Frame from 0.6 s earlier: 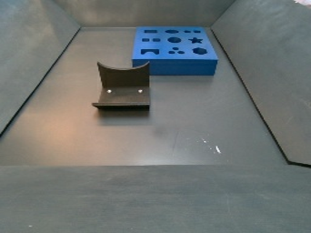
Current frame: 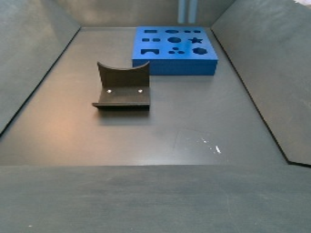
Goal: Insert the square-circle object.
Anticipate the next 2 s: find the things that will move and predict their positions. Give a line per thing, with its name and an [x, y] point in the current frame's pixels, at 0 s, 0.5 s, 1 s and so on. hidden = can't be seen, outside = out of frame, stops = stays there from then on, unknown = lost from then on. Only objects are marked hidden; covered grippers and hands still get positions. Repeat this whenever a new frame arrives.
light blue square-circle peg: [188, 9] [194, 12] [195, 13] stops

